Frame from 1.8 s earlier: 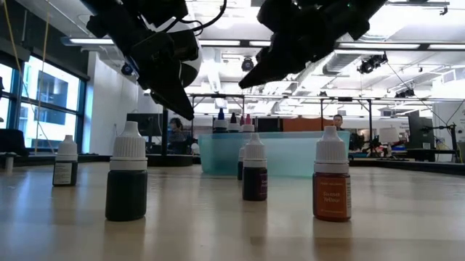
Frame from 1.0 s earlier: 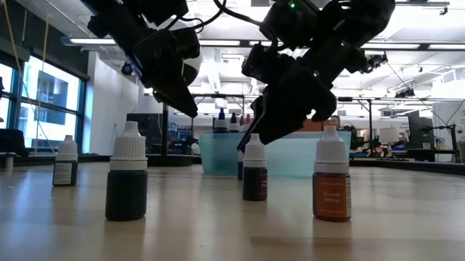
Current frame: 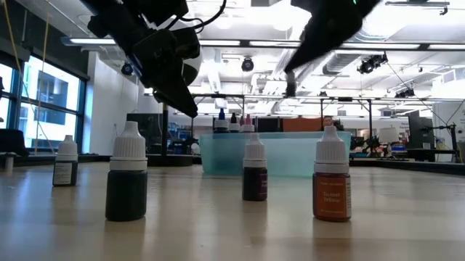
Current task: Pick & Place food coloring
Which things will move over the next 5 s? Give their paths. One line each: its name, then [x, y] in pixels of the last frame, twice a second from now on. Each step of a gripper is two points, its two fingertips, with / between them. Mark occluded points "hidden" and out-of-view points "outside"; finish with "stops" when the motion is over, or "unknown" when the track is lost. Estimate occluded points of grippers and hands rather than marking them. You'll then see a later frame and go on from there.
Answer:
small dark dropper bottle with white cap: [291, 83] [298, 138] hidden hidden hidden hidden hidden hidden hidden hidden hidden
purple food coloring bottle: [255, 169] [255, 169] [255, 169] [255, 169] [255, 169] [255, 169] [260, 167] [267, 104] hidden hidden hidden
robot's left gripper: [195, 116]/[195, 112] [196, 115]/[197, 111] [196, 115]/[196, 111] [196, 115]/[196, 111] [199, 113]/[199, 109] [202, 110]/[202, 106] [202, 109]/[202, 104] [202, 109]/[202, 104] [203, 108]/[203, 103] [211, 101]/[211, 95] [211, 101]/[211, 95]
robot's right gripper: [284, 71]/[284, 72] [292, 125]/[292, 125] [301, 149]/[301, 149] [298, 118]/[295, 120] [297, 47]/[280, 58] [252, 109]/[232, 122] [238, 165]/[226, 169] [238, 124]/[232, 128] [281, 98]/[280, 99] [288, 155]/[288, 155] [286, 157]/[286, 156]

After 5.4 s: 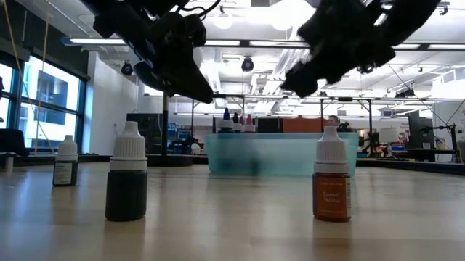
small dark dropper bottle with white cap: hidden hidden hidden hidden [344, 164] [344, 164] [340, 164] [334, 164] stops
sunset yellow food coloring bottle: [331, 176] [331, 176] [317, 153] [303, 130] [288, 107] [286, 104] [294, 152] [292, 161] stops
robot's left gripper: [211, 101]/[211, 95] [216, 96]/[218, 90] [217, 95]/[219, 89] [216, 95]/[218, 89] [216, 96]/[217, 89] [216, 96]/[217, 89] [216, 96]/[218, 89] [216, 96]/[218, 89] [183, 83]/[179, 74] [114, 66]/[105, 55] [100, 112]/[89, 105]
robot's right gripper: [285, 87]/[278, 92] [337, 55]/[304, 67] [308, 125]/[262, 138] [344, 206]/[296, 206] [275, 128]/[262, 131] [271, 105]/[269, 105] [285, 151]/[284, 151] [271, 136]/[270, 136] [269, 87]/[265, 88] [315, 58]/[311, 60] [325, 77]/[320, 79]

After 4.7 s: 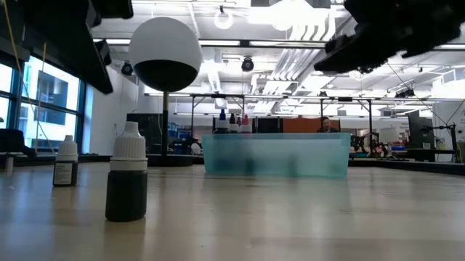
dark food coloring bottle with white label: [65, 162] [65, 162] [65, 162] [65, 162] [69, 161] [114, 123] [211, 90] [267, 116] [274, 150] [277, 160] [280, 162]
robot's left gripper: [107, 89]/[100, 78] [88, 125]/[77, 120] [73, 165]/[62, 161] [86, 157]/[78, 152] [67, 170]/[57, 168] [100, 152]/[98, 151] [227, 72]/[229, 69] [275, 108]/[277, 107] [279, 140]/[281, 140] [278, 142]/[280, 142] [278, 96]/[279, 93]
robot's right gripper: [319, 65]/[314, 66] [331, 87]/[326, 88] [331, 85]/[326, 86] [331, 85]/[326, 87] [331, 85]/[326, 86] [331, 85]/[326, 87] [331, 85]/[326, 86] [336, 97]/[331, 99] [340, 105]/[334, 106] [340, 106]/[335, 107] [338, 73]/[331, 77]

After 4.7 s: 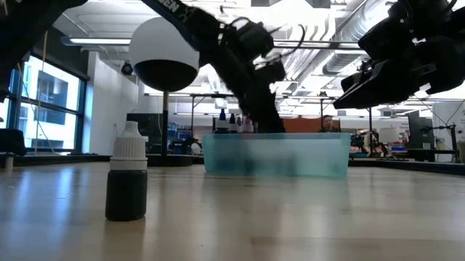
dark green food coloring bottle: [127, 174] [127, 174] [127, 174] [127, 174] [124, 175] [119, 178] [119, 178] [128, 176] [149, 118] [197, 45] [288, 70]
robot's left gripper: [281, 135]/[283, 135] [256, 70]/[256, 65] [238, 25]/[239, 19] [219, 18]/[219, 13] outside outside outside outside outside outside outside
robot's right gripper: [340, 105]/[334, 106] [333, 57]/[325, 62] [295, 19]/[276, 34] [181, 72]/[162, 91] [121, 112]/[110, 129] [108, 52]/[93, 74] [113, 60]/[93, 80] [60, 138]/[47, 150] [82, 128]/[78, 134] [186, 47]/[184, 52] [272, 77]/[271, 78]

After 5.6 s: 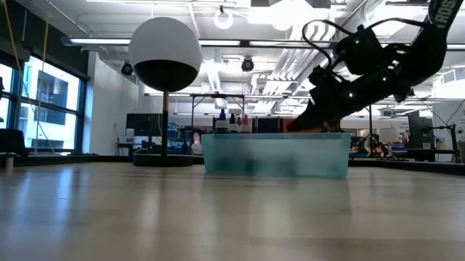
robot's left gripper: outside outside [122, 34]/[122, 29] [113, 52]/[109, 47] [119, 55]/[113, 50] [120, 67]/[113, 64] stops
robot's right gripper: [286, 130]/[287, 130] [304, 64]/[304, 65] [352, 51]/[351, 52] [348, 61]/[347, 62] [347, 73]/[346, 74] stops

